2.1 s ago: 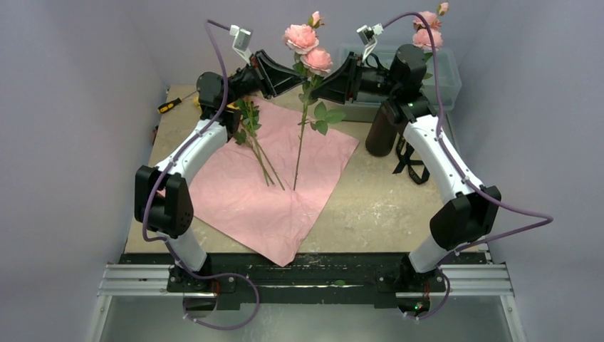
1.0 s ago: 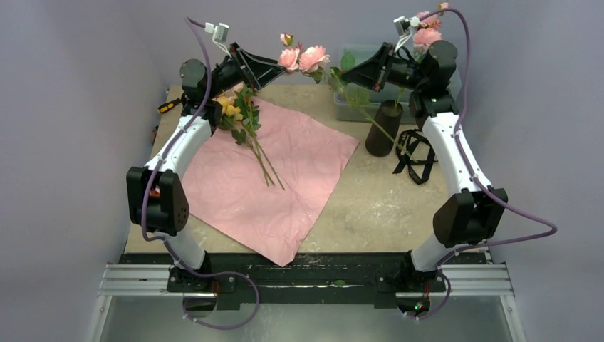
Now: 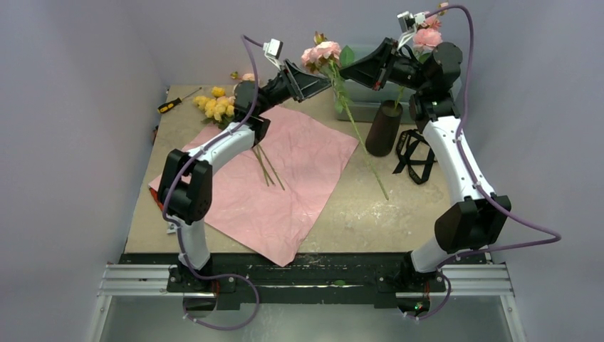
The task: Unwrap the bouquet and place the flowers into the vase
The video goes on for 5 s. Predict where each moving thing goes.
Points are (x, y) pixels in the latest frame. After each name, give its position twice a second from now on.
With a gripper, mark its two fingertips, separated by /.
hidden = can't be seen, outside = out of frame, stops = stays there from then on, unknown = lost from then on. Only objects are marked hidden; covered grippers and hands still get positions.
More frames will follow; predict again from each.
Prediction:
pink rose stem: (345, 102) (332, 87) (330, 96) (329, 97) (330, 96) (339, 90) (387, 53) (426, 29) (428, 42) (408, 54) (394, 65)
robot's left gripper: (333, 81)/(332, 80) (329, 70)/(329, 71) (330, 71)/(330, 72) (330, 73)/(330, 73) (332, 76)/(332, 76) (327, 70)/(328, 74) (282, 61)/(291, 66) (282, 69)/(292, 74) (282, 72)/(292, 76) (276, 75)/(289, 78) (252, 90)/(268, 87)
robot's right gripper: (341, 71)/(341, 71) (338, 82)/(338, 82) (335, 88)/(335, 88) (334, 97)/(338, 88) (330, 94)/(333, 89) (331, 92)/(331, 92) (405, 36)/(405, 36) outside (442, 20)/(442, 20) (413, 40)/(413, 40) (393, 62)/(405, 58)

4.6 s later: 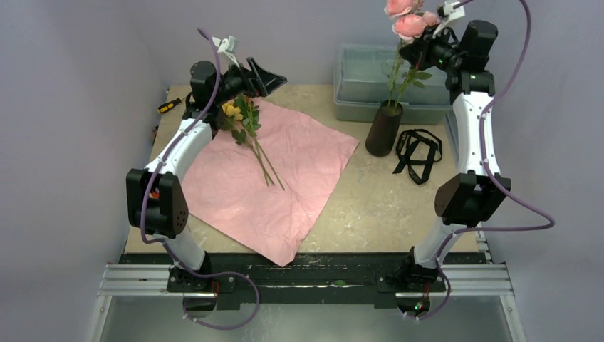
pink rose stem: (400, 57) (392, 68) stops
yellow rose stem: (233, 128) (233, 128) (233, 128) (233, 128) (237, 125) (236, 111) (239, 92) (257, 72) (293, 75) (320, 75) (346, 63)
robot's left gripper: (272, 77)/(285, 78) (244, 96)/(260, 91) (226, 114)/(236, 110) (230, 128)/(238, 122) (236, 125)/(238, 123) (233, 113)/(233, 113) (234, 87)/(234, 87) (259, 67)/(259, 67) (299, 74)/(299, 74) (311, 83)/(311, 83) (295, 63)/(294, 73)
robot's right gripper: (402, 49)/(402, 49) (393, 61)/(408, 56) (400, 40)/(426, 30) (392, 55)/(417, 44) (392, 62)/(417, 52) (390, 63)/(414, 52) (372, 75)/(390, 64) (329, 85)/(338, 73) (319, 74)/(321, 65) (316, 75)/(315, 71) (323, 72)/(323, 72)

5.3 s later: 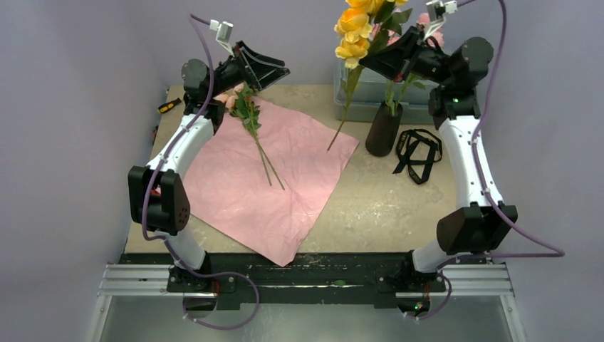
yellow rose stem: (364, 55) (439, 42) (453, 36) (459, 34) (465, 33) (456, 36) (446, 32) (439, 39) (434, 54) (436, 67) (435, 79)
robot's left gripper: (284, 62)/(288, 69) (283, 66)/(289, 72) (282, 67)/(289, 73) (282, 68)/(289, 74) (282, 69)/(288, 76) (282, 69)/(288, 75) (283, 71)/(288, 77) (282, 73)/(288, 78) (277, 77)/(285, 80) (259, 96)/(273, 93) (246, 109)/(255, 107)
robot's right gripper: (361, 60)/(361, 60) (441, 42)/(441, 42) (462, 30)/(462, 30) (470, 13)/(470, 13) (491, 7)/(491, 7) (453, 41)/(453, 41) (466, 6)/(466, 6) (450, 35)/(450, 35) (431, 62)/(431, 62) (420, 77)/(433, 80) (424, 77)/(448, 80)

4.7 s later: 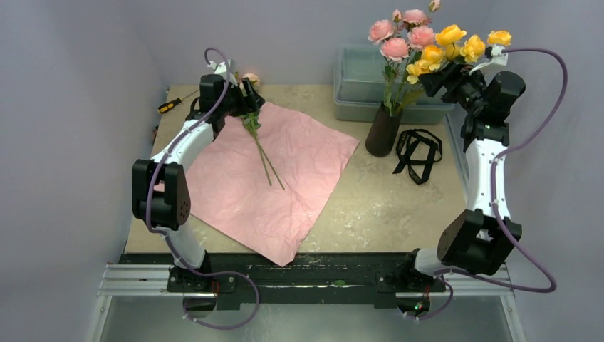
peach rose stem with bud: (252, 121) (252, 121) (252, 121) (252, 121) (247, 107) (245, 91) (256, 69) (293, 67) (317, 70) (332, 72) (387, 54)
robot's left gripper: (248, 103)/(263, 100) (247, 112)/(254, 110) (251, 120)/(256, 119) (253, 122)/(256, 121) (249, 115)/(250, 115) (245, 95)/(246, 94) (259, 69)/(259, 69) (291, 77)/(291, 78) (309, 86)/(309, 86) (304, 81)/(311, 91) (278, 74)/(289, 79)
robot's right gripper: (421, 75)/(441, 78) (424, 83)/(450, 87) (426, 82)/(452, 86) (427, 79)/(453, 83) (424, 76)/(449, 78) (410, 74)/(431, 70) (361, 68)/(375, 58) (315, 70)/(325, 60) (313, 61)/(318, 55) (320, 61)/(320, 61) (384, 42)/(384, 42)

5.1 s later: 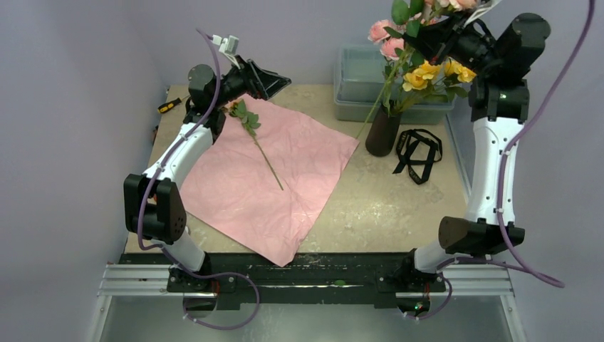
peach rose stem with bud: (408, 47) (424, 33) (428, 32) (426, 35) (422, 43) (400, 58) (393, 66) (385, 68) (377, 66) stops
robot's left gripper: (278, 74)/(290, 79) (278, 74)/(290, 79) (278, 74)/(290, 79) (279, 76)/(290, 81) (279, 79)/(291, 82) (273, 81)/(286, 82) (262, 88)/(277, 85) (243, 102)/(261, 95) (233, 121)/(246, 116) (242, 127)/(255, 123) (245, 128)/(246, 128)
robot's right gripper: (404, 33)/(404, 33) (426, 13)/(426, 13) (428, 13)/(428, 13) (430, 9)/(430, 9) (422, 23)/(422, 23) (395, 49)/(395, 49) (386, 69)/(386, 69) (379, 75)/(397, 63) (385, 67)/(412, 52) stops

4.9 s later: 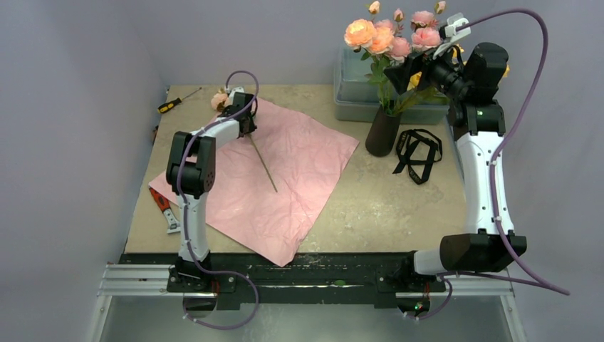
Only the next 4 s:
peach rose stem: (245, 133) (242, 109) (260, 72) (301, 70) (324, 77) (325, 81) (328, 80) (362, 71) (408, 42)
robot's left gripper: (245, 128)/(247, 127) (243, 106)/(243, 106) (261, 70)/(261, 70) (299, 75)/(299, 75) (316, 97)/(316, 97) (320, 103)/(320, 103) (321, 95)/(319, 101) (295, 79)/(299, 87) (294, 80)/(299, 88)
robot's right gripper: (386, 68)/(413, 55) (386, 61)/(412, 47) (372, 63)/(392, 48) (350, 60)/(360, 43) (338, 63)/(338, 52) (330, 70)/(329, 64) (330, 69)/(330, 69) (372, 56)/(372, 56) (430, 20)/(430, 20)

